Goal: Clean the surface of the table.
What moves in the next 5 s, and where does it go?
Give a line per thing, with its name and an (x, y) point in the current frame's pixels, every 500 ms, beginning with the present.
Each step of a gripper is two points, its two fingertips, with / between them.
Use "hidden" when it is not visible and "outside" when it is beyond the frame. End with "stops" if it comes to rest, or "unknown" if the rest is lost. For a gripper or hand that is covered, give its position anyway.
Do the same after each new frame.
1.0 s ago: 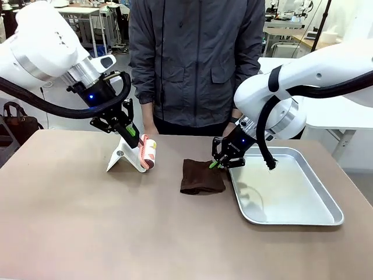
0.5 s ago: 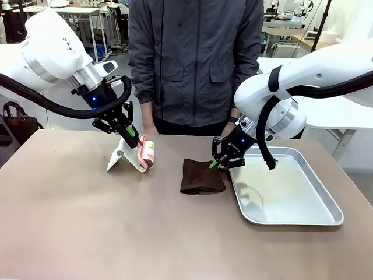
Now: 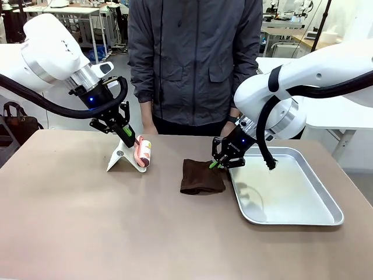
robot's left gripper: (131, 136)/(125, 139) (130, 138)/(125, 141) (133, 137)/(122, 142) (135, 133)/(115, 142) (132, 127)/(110, 139) (122, 115)/(101, 130) (49, 114)/(50, 139) (38, 135)/(54, 156) (53, 127)/(67, 149) stops
robot's right gripper: (213, 170)/(211, 168) (213, 170)/(211, 168) (215, 172)/(209, 166) (221, 174)/(205, 161) (221, 176)/(203, 159) (229, 164)/(211, 145) (264, 157)/(251, 130) (290, 157)/(293, 128) (290, 154)/(297, 124) stops

